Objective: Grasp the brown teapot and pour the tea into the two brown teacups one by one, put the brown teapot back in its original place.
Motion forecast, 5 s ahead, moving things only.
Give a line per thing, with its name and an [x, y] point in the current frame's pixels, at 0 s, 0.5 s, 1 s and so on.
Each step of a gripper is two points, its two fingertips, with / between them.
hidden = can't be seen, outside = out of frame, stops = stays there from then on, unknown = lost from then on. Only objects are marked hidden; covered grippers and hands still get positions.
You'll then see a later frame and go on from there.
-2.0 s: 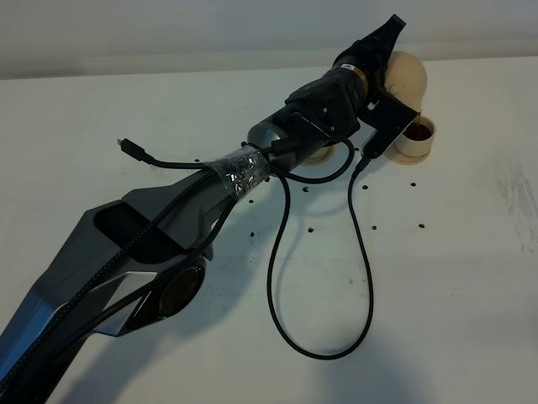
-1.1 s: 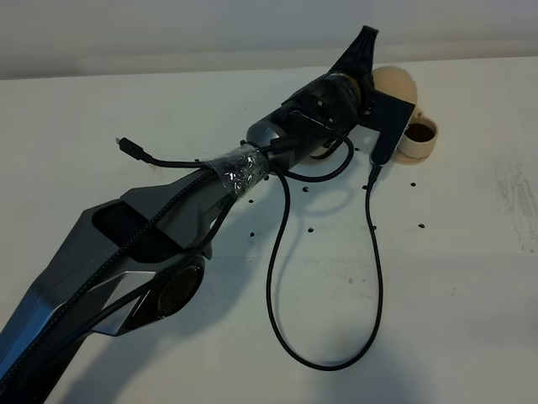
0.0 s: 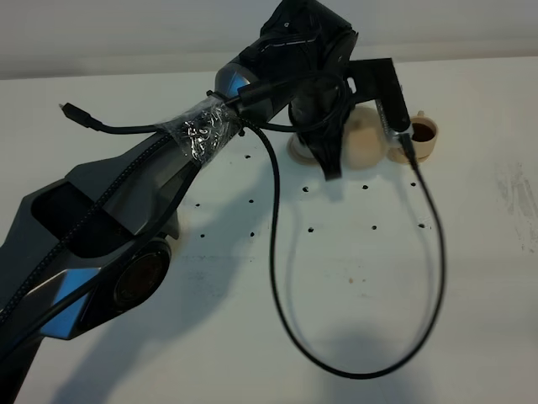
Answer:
brown teapot: [358, 139] [375, 154] [382, 163] [370, 132] [306, 103] [231, 118] [237, 113] [259, 99] [268, 96] [271, 100] [274, 100]
black robot gripper: [323, 146]/[330, 154] [340, 167]/[349, 174] [347, 176]/[356, 184] [333, 143]/[342, 151] [268, 114]/[277, 123] [195, 127]/[204, 136] [201, 115]/[207, 124] [225, 96]/[230, 105] [235, 91]/[240, 100] [239, 93]/[243, 102] [244, 90]/[248, 99]

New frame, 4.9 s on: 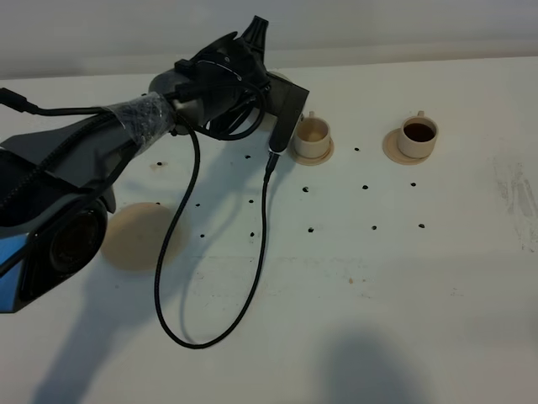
brown teapot: [273, 100] [276, 98] [279, 95] [283, 90] [287, 87] [290, 82] [296, 82] [300, 82] stops
black robot gripper: [243, 91]/[247, 100] [247, 87]/[251, 96] [251, 82]/[255, 92] [257, 77]/[260, 86] [261, 72]/[265, 82] [265, 67]/[268, 77] [272, 67]/[274, 76] [276, 66]/[279, 76] stops

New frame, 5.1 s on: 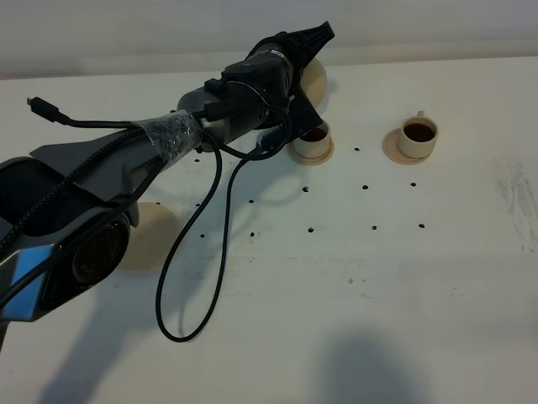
brown teapot: [300, 84] [297, 86] [294, 89] [285, 98] [269, 126] [264, 149] [272, 150] [229, 157] [147, 201] [134, 222] [132, 225]
black robot gripper: [277, 67]/[279, 77] [273, 71]/[275, 80] [267, 76]/[270, 85] [253, 91]/[257, 101] [233, 129]/[240, 138] [227, 158]/[236, 166] [237, 163]/[246, 170] [195, 175]/[205, 182] [119, 228]/[130, 233] [111, 252]/[123, 255] [109, 258]/[125, 261]

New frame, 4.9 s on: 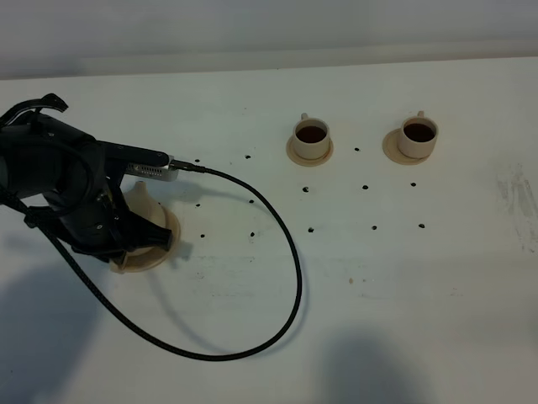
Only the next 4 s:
black robot gripper: [113, 256]/[124, 258] [91, 266]/[127, 273] [7, 318]/[58, 332] [0, 399]/[10, 401] [0, 402]/[0, 402] outside outside outside outside

